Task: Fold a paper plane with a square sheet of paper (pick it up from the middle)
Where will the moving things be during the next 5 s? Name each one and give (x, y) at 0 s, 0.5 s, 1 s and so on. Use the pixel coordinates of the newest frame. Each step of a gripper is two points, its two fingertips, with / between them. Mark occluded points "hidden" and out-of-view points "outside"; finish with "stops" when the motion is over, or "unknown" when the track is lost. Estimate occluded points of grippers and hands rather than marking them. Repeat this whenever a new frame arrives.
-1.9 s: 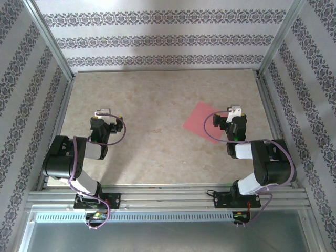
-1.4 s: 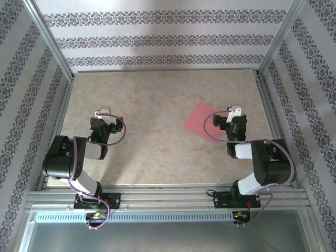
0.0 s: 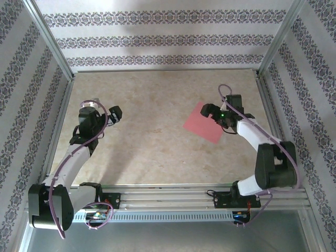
pink square paper sheet: (207, 122) (207, 122) (199, 126) (177, 134) (157, 140) (157, 140) (157, 140) (157, 140) (157, 140) (158, 140) (163, 139)
robot's left gripper: (102, 115)/(117, 109) (111, 121)/(126, 115) (114, 123)/(128, 117) (112, 124)/(127, 117) (113, 124)/(128, 118) (141, 132)/(158, 134) (148, 138)/(161, 141) (150, 139)/(162, 141) (151, 139)/(162, 141) (152, 139)/(160, 141) (162, 133)/(165, 132)
robot's right gripper: (203, 111)/(217, 119) (197, 107)/(208, 114) (193, 113)/(205, 121) (159, 127)/(172, 133) (152, 122)/(165, 128) (194, 120)/(209, 128) (198, 119)/(213, 127) stops

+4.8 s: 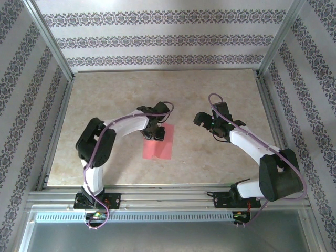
pink square paper sheet: (159, 141) (169, 136) (177, 133) (176, 134) (176, 134) (175, 133) (176, 134) (175, 134) (177, 134) (181, 132) (173, 138)
robot's left gripper: (156, 139)/(160, 140) (170, 128)/(172, 127) (168, 134)/(172, 132) (162, 137)/(168, 135) (162, 136)/(168, 134) (163, 136)/(170, 134) (163, 138)/(170, 136) (163, 138)/(170, 136) (155, 130)/(162, 129) (147, 133)/(154, 131) (137, 137)/(143, 134)
robot's right gripper: (198, 120)/(213, 128) (191, 115)/(204, 122) (175, 128)/(183, 132) (175, 131)/(182, 134) (174, 132)/(181, 135) (174, 128)/(180, 130) (180, 125)/(187, 127) (177, 129)/(179, 129) (175, 127)/(176, 127) (182, 119)/(182, 119) (163, 131)/(163, 131)

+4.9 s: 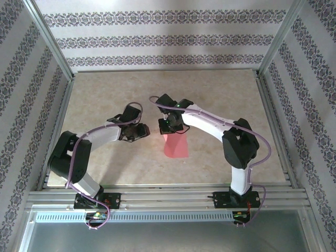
pink square paper sheet: (175, 139) (165, 136) (166, 137) (172, 138) (176, 138) stops
robot's left gripper: (141, 136)/(147, 134) (134, 136)/(140, 133) (140, 135)/(146, 131) (145, 136)/(153, 132) (154, 136)/(162, 134) (165, 139)/(173, 137) stops
robot's right gripper: (166, 131)/(167, 131) (154, 127)/(154, 128) (155, 129)/(156, 129) (167, 130)/(167, 130) (178, 136)/(178, 136) (183, 138)/(183, 138) (183, 138)/(183, 139) (184, 137)/(186, 138) (191, 130)/(197, 134) stops

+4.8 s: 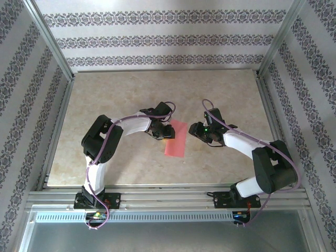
robot's left gripper: (167, 139)/(173, 139) (167, 139)/(173, 139) (167, 139)/(173, 139) (167, 139)/(173, 139) (167, 140)/(173, 139) (167, 140)/(173, 139) (167, 139)/(173, 138) (170, 129)/(175, 128) (175, 138)/(176, 138) (170, 138)/(172, 138) (169, 140)/(172, 140)
robot's right gripper: (191, 131)/(197, 135) (188, 132)/(194, 136) (181, 132)/(184, 134) (178, 134)/(181, 136) (178, 135)/(181, 137) (179, 138)/(181, 139) stops

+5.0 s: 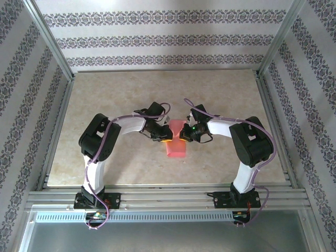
robot's left gripper: (169, 141)/(172, 140) (167, 145)/(168, 145) (167, 144)/(169, 144) (170, 148)/(171, 147) (165, 154)/(167, 154) (164, 151)/(166, 150) (168, 133)/(169, 133) (165, 131)/(167, 130) (169, 125)/(170, 125) (167, 125)/(168, 124) (164, 121)/(166, 121)

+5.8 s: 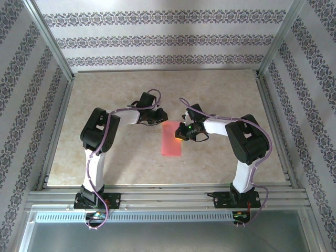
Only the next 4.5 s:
robot's left gripper: (165, 120)/(167, 119) (164, 120)/(166, 119) (161, 119)/(162, 118) (160, 132)/(161, 131) (161, 137)/(162, 136) (160, 141)/(162, 141) (160, 141)/(162, 140) (163, 138)/(164, 137) (163, 141)/(169, 142) (171, 143)/(180, 150)
robot's right gripper: (176, 138)/(176, 139) (176, 138)/(176, 138) (173, 136)/(173, 136) (173, 136)/(173, 136) (173, 136)/(173, 136) (172, 136)/(173, 136) (176, 139)/(181, 141) (175, 145)/(180, 147) (177, 144)/(180, 147) (192, 132)/(197, 137)

